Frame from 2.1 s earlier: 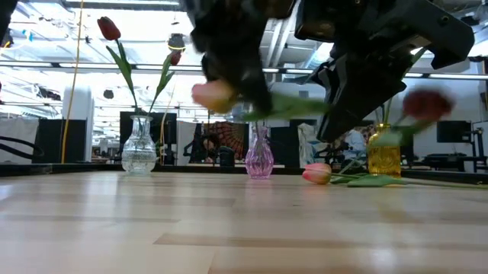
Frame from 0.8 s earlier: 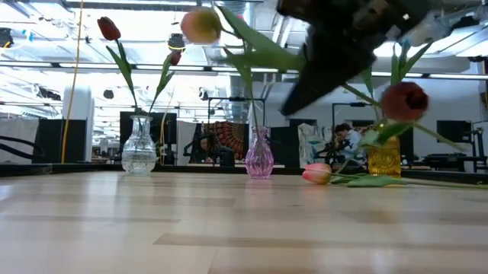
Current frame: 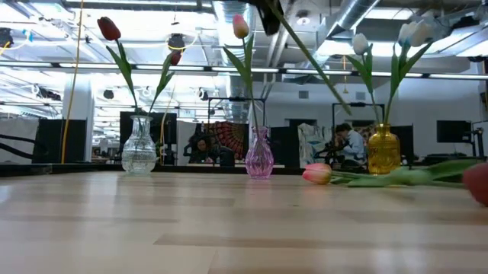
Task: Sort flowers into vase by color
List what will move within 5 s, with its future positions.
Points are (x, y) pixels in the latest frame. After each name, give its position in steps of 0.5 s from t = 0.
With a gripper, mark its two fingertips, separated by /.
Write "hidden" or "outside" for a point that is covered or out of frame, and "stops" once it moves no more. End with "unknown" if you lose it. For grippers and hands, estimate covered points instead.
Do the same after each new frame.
pink tulip: (278, 18) (285, 11) (304, 11) (295, 17) (275, 19) (265, 19) (264, 20) (260, 21) (255, 20) stops
red tulip: (438, 177) (426, 179) stops
robot's left gripper: outside (159, 14)/(161, 6) (161, 30)/(163, 22) (185, 31)/(190, 25) (250, 10)/(256, 2) (270, 12)/(277, 3) (278, 7)/(278, 7) (274, 5)/(274, 5) (267, 8)/(267, 8) stops

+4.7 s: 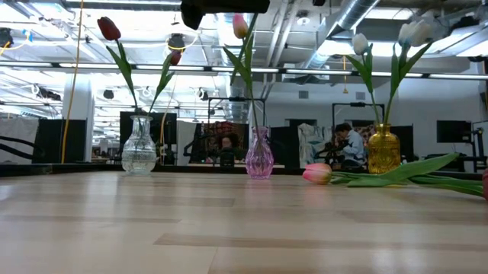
pink tulip: (255, 19) (258, 17) (267, 18) (276, 25) (278, 34) (279, 42) (280, 53) (280, 62) (280, 79) stops
robot's left gripper: (268, 7)/(268, 7) (265, 7)/(268, 2) (204, 13)/(205, 4) (189, 37)/(189, 29) (183, 63)/(183, 55) stops
robot's right gripper: outside outside outside (269, 13)/(270, 13) (272, 34)/(273, 34) (271, 43)/(272, 43) (273, 53)/(274, 53) (272, 54)/(276, 57) (272, 67)/(283, 74) (294, 69)/(303, 73) (339, 75)/(343, 85)

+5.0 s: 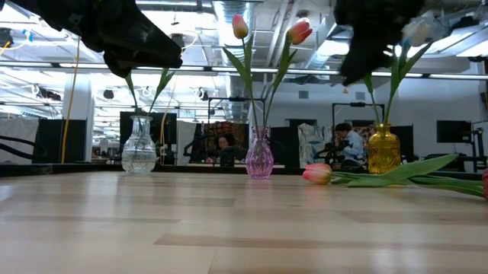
red tulip: (425, 179) (425, 179) (425, 178) (421, 176) (395, 151) (346, 106) (313, 76) (302, 92) (278, 196) stops
pink tulip: (370, 180) (370, 180) (366, 180) (345, 180) (326, 181) stops
robot's left gripper: (182, 63)/(181, 54) (182, 63)/(181, 54) (182, 63)/(181, 54) (181, 63)/(181, 54) (182, 63)/(181, 54) (184, 42)/(182, 28) outside outside outside (280, 42)/(286, 26) (289, 134)/(299, 126)
robot's right gripper: (339, 75)/(343, 85) (388, 127)/(395, 131) (405, 180)/(410, 175) (410, 186)/(412, 183) (390, 154)/(389, 155) (329, 96)/(327, 98) (310, 81)/(306, 82) (309, 79)/(300, 79) (317, 78)/(292, 79) (363, 84)/(341, 88) (383, 34)/(361, 44)

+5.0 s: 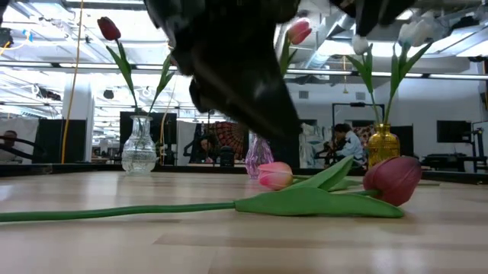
red tulip: (274, 197) (270, 195) (274, 197) (274, 188) (244, 86) (190, 30) (182, 33) (175, 37) (175, 46) (173, 55) (171, 60)
robot's left gripper: (288, 140)/(297, 134) (273, 188)/(281, 189) (257, 239)/(263, 247) (264, 208)/(265, 208) (253, 75)/(253, 75) (202, 20)/(202, 20) (180, 14)/(180, 14) (185, 26)/(185, 26) (184, 32)/(184, 32) (180, 45)/(180, 45) (173, 53)/(173, 53)
robot's right gripper: (383, 28)/(362, 38) outside outside outside/(360, 7) (355, 11)/(342, 21) (318, 26)/(312, 34) (291, 25)/(289, 32) (287, 30)/(286, 36) stops

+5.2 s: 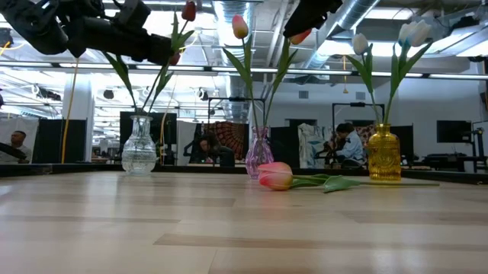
red tulip: (170, 61) (166, 74) (162, 96) stops
pink tulip: (326, 181) (326, 181) (326, 181) (326, 181) (326, 181) (326, 181) (326, 181) (323, 181) (315, 181) stops
robot's left gripper: (172, 53)/(173, 53) (167, 52)/(171, 53) (166, 51)/(174, 52) (174, 20)/(180, 19) (186, 15)/(189, 14) (186, 29)/(185, 27) (185, 41)/(183, 39) (184, 44)/(183, 42) (184, 47)/(183, 45) stops
robot's right gripper: (287, 30)/(286, 36) (287, 30)/(286, 36) (287, 30)/(286, 36) (288, 30)/(287, 36) (299, 19)/(295, 28) (321, 61)/(315, 69) (346, 124)/(340, 127) (341, 184)/(335, 181) (336, 188)/(331, 185) (327, 174)/(322, 172) (336, 194)/(331, 191)

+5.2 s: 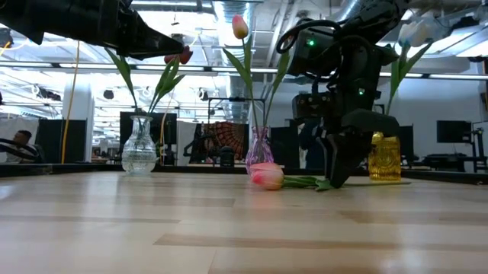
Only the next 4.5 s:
pink tulip: (281, 80) (281, 80) (281, 80) (281, 80) (281, 80) (281, 80) (282, 81) (285, 85) (287, 88) (286, 89)
pink tulip: (310, 181) (294, 143) (278, 106) (263, 71) (250, 40) (246, 37) (245, 41) (246, 47) (246, 53) (246, 59)
robot's right gripper: (343, 200)/(337, 197) (344, 199)/(343, 199) (318, 147)/(318, 147) (260, 55)/(260, 56) outside (238, 3)/(239, 3) (239, 19)/(240, 19) (241, 26)/(241, 26) (244, 36)/(245, 36) (243, 42)/(245, 42)

